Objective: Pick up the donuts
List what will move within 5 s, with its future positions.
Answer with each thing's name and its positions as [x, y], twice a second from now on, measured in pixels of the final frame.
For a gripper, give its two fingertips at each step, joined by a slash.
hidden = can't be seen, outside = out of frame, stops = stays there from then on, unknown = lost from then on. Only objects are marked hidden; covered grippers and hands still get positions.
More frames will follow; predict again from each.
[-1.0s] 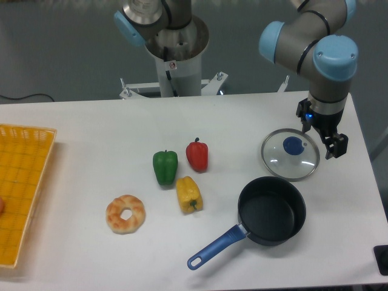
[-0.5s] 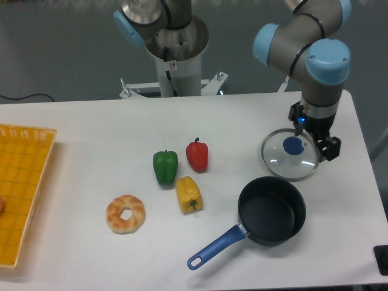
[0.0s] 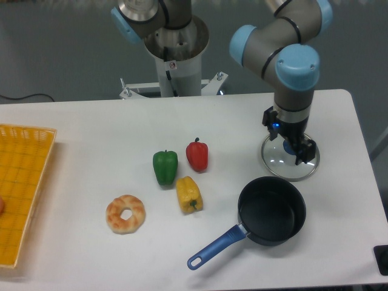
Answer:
gripper: [299, 162]/[274, 140] [268, 169]/[243, 149] [229, 185]/[199, 172] [199, 199]/[167, 192] [176, 208]/[144, 203] [159, 213]/[128, 209] [157, 217]/[126, 213] [157, 218]/[127, 214] [155, 218]/[131, 215] [151, 218]/[136, 215] [148, 217]/[139, 216]

